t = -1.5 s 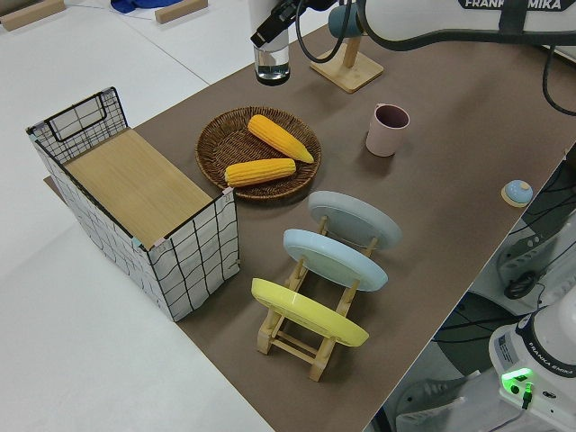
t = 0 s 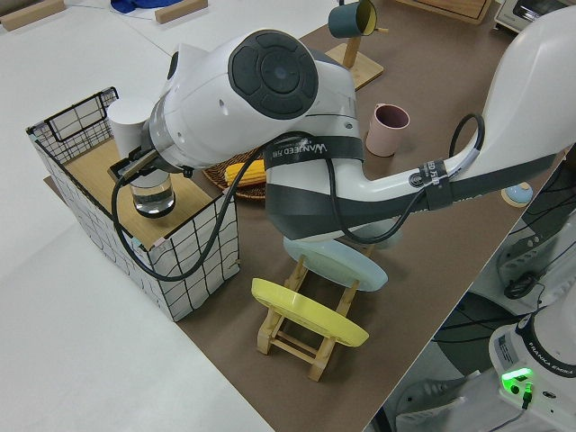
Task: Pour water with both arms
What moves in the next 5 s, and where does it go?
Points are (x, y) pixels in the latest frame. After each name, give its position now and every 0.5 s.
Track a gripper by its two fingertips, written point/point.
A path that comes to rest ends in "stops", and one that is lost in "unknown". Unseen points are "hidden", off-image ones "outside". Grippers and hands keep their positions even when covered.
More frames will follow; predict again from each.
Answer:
white bottle with clear base: (143, 159) (143, 163) (142, 167) (143, 170) stops
robot's left gripper: (157, 152)/(125, 172) (157, 160)/(126, 181) (157, 160)/(125, 182) (163, 154)/(116, 186) (173, 154)/(126, 187) (183, 152)/(137, 189) (200, 161)/(156, 200) (229, 122)/(185, 159) (291, 51)/(258, 78) (334, 27)/(309, 46) (339, 31)/(315, 50)

